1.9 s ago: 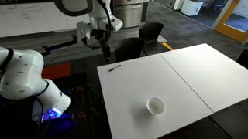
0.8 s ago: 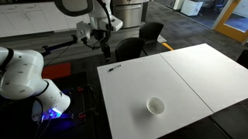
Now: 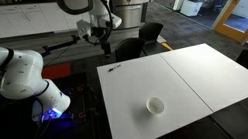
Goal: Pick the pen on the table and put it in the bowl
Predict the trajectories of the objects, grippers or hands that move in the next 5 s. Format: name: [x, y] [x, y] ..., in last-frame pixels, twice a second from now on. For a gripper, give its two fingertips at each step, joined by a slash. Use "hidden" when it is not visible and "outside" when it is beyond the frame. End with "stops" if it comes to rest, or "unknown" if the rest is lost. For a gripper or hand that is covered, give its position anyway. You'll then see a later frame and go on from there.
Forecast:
gripper: [108, 58]/[104, 49] [109, 47]/[103, 41] [115, 44]/[108, 38] [119, 48]/[112, 43] [119, 51]/[113, 46] [119, 52]/[112, 47] [117, 56]/[111, 51] [114, 59]/[109, 54] [115, 63]/[110, 59] [117, 66]/[112, 62] [118, 68]/[113, 64]

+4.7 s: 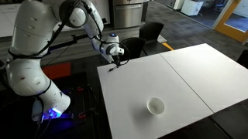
black marker pen: [114, 68] [115, 68] [115, 68] [115, 66] [117, 63] [120, 63] [125, 65] [129, 69] [132, 74] [134, 78] [136, 80]
gripper: [118, 67]/[113, 63] [118, 68]/[114, 65] [117, 67]/[116, 66] [118, 66]/[117, 65] [119, 63]/[118, 62] [122, 63]/[121, 62] [128, 65]/[127, 64] [132, 70]/[132, 69] [135, 75]/[135, 74] [137, 80]/[138, 79] [138, 82]/[139, 81]

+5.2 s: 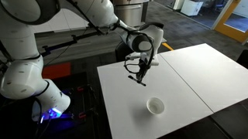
black marker pen: [137, 81] [139, 84] [142, 87] [152, 92] [156, 95] [157, 100] [158, 105] [160, 109] stops
gripper: [139, 83]/[140, 82] [140, 83]/[141, 82] [144, 89]/[145, 88] [155, 94]/[156, 93] [156, 98]/[158, 96] [153, 99]/[155, 98] [157, 105]/[159, 104] [160, 113]/[162, 112] [162, 112]/[164, 111] [161, 112]/[164, 111] [160, 112]/[169, 108]

